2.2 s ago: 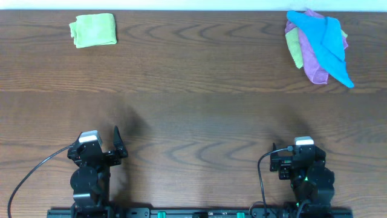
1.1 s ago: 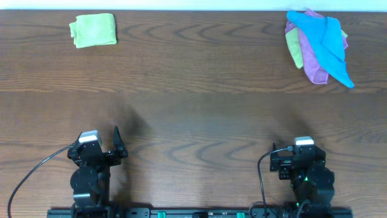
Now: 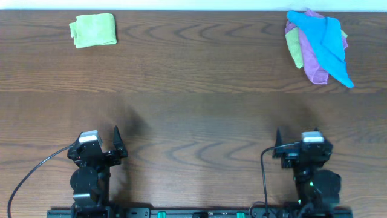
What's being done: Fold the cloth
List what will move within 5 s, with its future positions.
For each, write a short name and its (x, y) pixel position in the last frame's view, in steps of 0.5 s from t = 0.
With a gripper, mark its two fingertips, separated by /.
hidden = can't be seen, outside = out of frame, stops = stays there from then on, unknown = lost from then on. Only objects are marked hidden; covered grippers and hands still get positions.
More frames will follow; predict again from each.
robot's right gripper: (279, 127)/(315, 126) (293, 105)/(326, 112) (306, 60)/(336, 73) (334, 24)/(361, 39) (328, 30)/(350, 43) (328, 37)/(349, 50) (320, 31)/(340, 42) (320, 38)/(335, 46) (325, 38)/(336, 43) (332, 42)/(332, 42) (333, 41)/(333, 41)

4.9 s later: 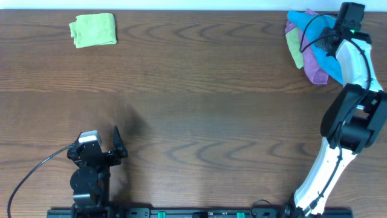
blue cloth: (324, 42) (286, 47) (248, 52) (235, 55) (235, 55) (235, 55) (235, 55) (235, 55) (233, 56) (221, 64) (200, 81)
robot's right gripper: (332, 43)/(332, 43) (329, 10)/(329, 10) (203, 33)/(227, 26) (222, 69)/(252, 58) (246, 80)/(246, 80) (231, 65)/(231, 65) (217, 45)/(217, 45) (215, 54)/(215, 54) (216, 61)/(216, 61) (192, 74)/(192, 74) (174, 94)/(174, 94)

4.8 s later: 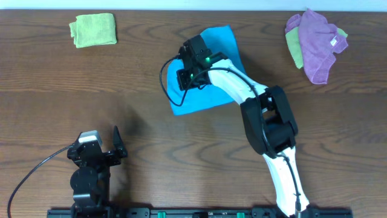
blue cloth: (207, 73) (190, 93) (190, 93) (190, 93) (190, 93) (190, 93) (190, 93) (190, 93) (193, 97) (201, 104) (205, 105)
robot's right gripper: (180, 86)/(180, 86) (162, 108)/(162, 108) (169, 100)/(169, 100) (185, 82)/(192, 76) (232, 86)/(249, 80) (226, 113)/(240, 109) (228, 113)/(241, 110) (229, 114)/(240, 113) (232, 113)/(232, 113) (244, 134)/(244, 134) (241, 135)/(268, 136)

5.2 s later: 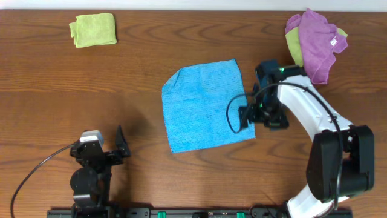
robot's left gripper: (91, 130)/(121, 126) (123, 124)/(147, 131) (120, 120)/(144, 125) (137, 96)/(159, 95) (151, 73)/(173, 74) (169, 87)/(169, 87) (182, 98)/(182, 98) (179, 87)/(179, 87) (179, 86)/(180, 86) (178, 82)/(179, 83) (174, 83)/(174, 83)
robot's right gripper: (241, 126)/(269, 127) (237, 88)/(266, 88) (236, 84)/(265, 84) (238, 79)/(267, 80) (257, 75)/(279, 78) (268, 73)/(268, 73) (253, 91)/(253, 91) (240, 111)/(240, 111) (237, 118)/(237, 118) (239, 132)/(239, 132) (239, 134)/(239, 134)

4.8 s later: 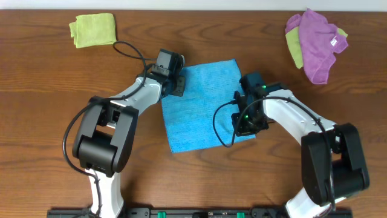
blue cloth: (207, 106) (203, 104) (201, 103) stops
robot's left gripper: (177, 84)/(177, 84) (167, 76)/(168, 76) (166, 75)/(167, 75) (158, 70)/(158, 70) (152, 65)/(152, 65) (144, 70)/(145, 71) (154, 113)/(155, 113) (162, 151)/(163, 151) (157, 146)/(165, 143) (162, 143)/(171, 138) (166, 141)/(174, 137)
robot's right gripper: (239, 134)/(239, 134) (239, 134)/(239, 134) (238, 133)/(238, 133) (238, 133)/(238, 133) (239, 134)/(239, 134) (236, 106)/(244, 105) (264, 103)/(277, 105) (250, 122)/(263, 126) (247, 125)/(260, 129) (244, 124)/(256, 128) (238, 124)/(247, 128)

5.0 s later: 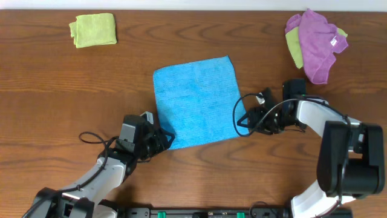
blue cloth: (200, 102) (200, 102) (200, 103) (197, 88) (196, 81) (194, 75) stops
robot's left gripper: (166, 141)/(174, 137) (168, 142)/(171, 141) (172, 134)/(172, 134) (159, 100)/(159, 100) (159, 77)/(159, 77) (151, 63)/(151, 63) (154, 76)/(154, 76) (153, 78)/(156, 77) (147, 79)/(153, 77) (164, 66)/(165, 66) (162, 75)/(162, 75)
robot's right gripper: (238, 124)/(247, 128) (240, 128)/(242, 129) (243, 132)/(243, 132) (238, 94)/(238, 94) (229, 73)/(229, 73) (227, 59)/(227, 59) (229, 71)/(229, 71) (229, 69)/(240, 75) (237, 61)/(248, 66) (244, 61)/(254, 65) (245, 63)/(255, 66)

